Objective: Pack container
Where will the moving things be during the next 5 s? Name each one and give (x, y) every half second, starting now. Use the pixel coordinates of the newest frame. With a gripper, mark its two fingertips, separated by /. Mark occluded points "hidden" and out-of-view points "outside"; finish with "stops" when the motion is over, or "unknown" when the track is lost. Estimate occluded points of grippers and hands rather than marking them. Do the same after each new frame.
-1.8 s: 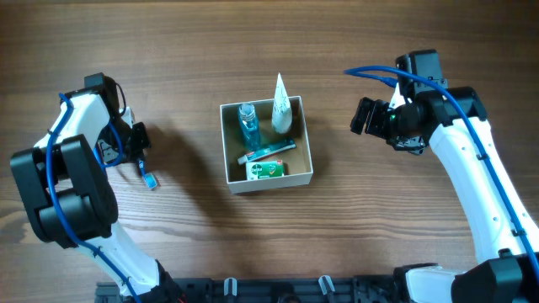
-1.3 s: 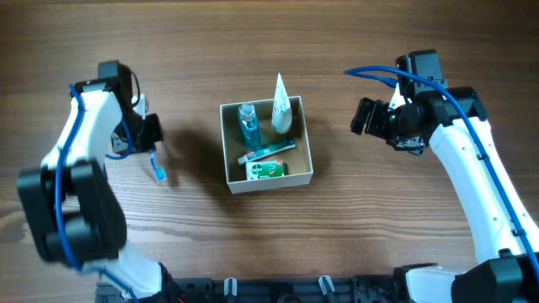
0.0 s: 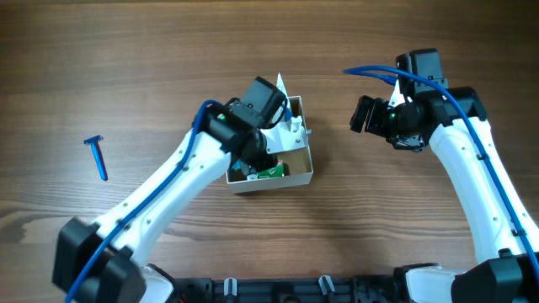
blue disposable razor: (97, 157) hidden hidden (97, 157) (97, 157) (97, 157) (97, 157) (102, 155) (113, 153) (114, 152) (134, 108)
robot's left gripper: (267, 151)/(267, 153) (251, 139)/(264, 179) (109, 95)/(161, 108) (72, 154)/(108, 135) (93, 156)/(128, 140) (89, 158)/(125, 143) (93, 157)/(128, 142) (103, 150)/(122, 141) (113, 147)/(117, 145) (116, 145)/(117, 145) (136, 89)/(137, 89)
robot's right gripper: (353, 122)/(393, 136) (354, 123)/(393, 137) (353, 123)/(393, 137) (353, 124)/(393, 137) (353, 124)/(393, 137) (353, 124)/(393, 137) (354, 126)/(394, 139) (354, 126)/(394, 139) (354, 126)/(394, 139) (354, 126)/(394, 139) (407, 112)/(437, 143)

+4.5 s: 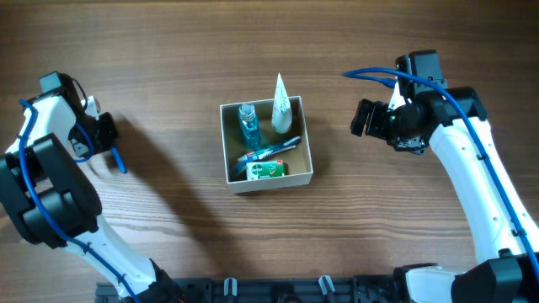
blue disposable razor: (114, 152) (134, 108) (246, 136) (254, 144) (261, 152) (261, 154) (262, 149) stops
robot's left gripper: (116, 145)/(117, 145) (136, 89)/(137, 89) (259, 123)/(260, 123) (270, 138)/(271, 139) (268, 140)/(275, 149) (254, 120)/(271, 140) (162, 86)/(211, 90) (143, 99)/(192, 93) (150, 158)/(200, 161) (155, 167)/(203, 170) (155, 167)/(203, 170)
robot's right gripper: (354, 126)/(394, 139) (407, 112)/(437, 143) (434, 124)/(465, 155) (414, 126)/(453, 143) (402, 126)/(443, 139) (397, 123)/(439, 134) (355, 99)/(398, 97) (371, 98)/(419, 99) (388, 150)/(437, 152) (386, 155)/(434, 157) (383, 154)/(430, 156)

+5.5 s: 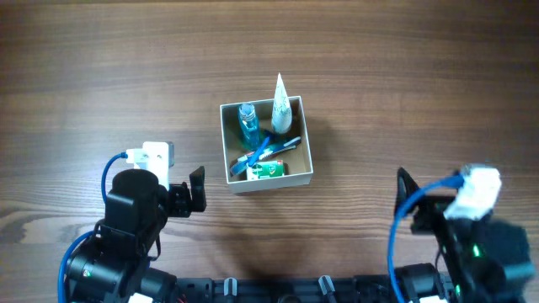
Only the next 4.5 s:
robot's left gripper: (155, 166)/(203, 169) (155, 166)/(203, 170) (155, 166)/(203, 170) (155, 166)/(203, 170) (155, 166)/(203, 170) (149, 173)/(197, 175) (132, 180)/(176, 173) (127, 157)/(173, 155) (133, 162)/(178, 160) (133, 162)/(178, 160)
robot's right gripper: (402, 170)/(453, 171) (399, 158)/(448, 157) (387, 152)/(431, 153) (383, 154)/(427, 154) stops

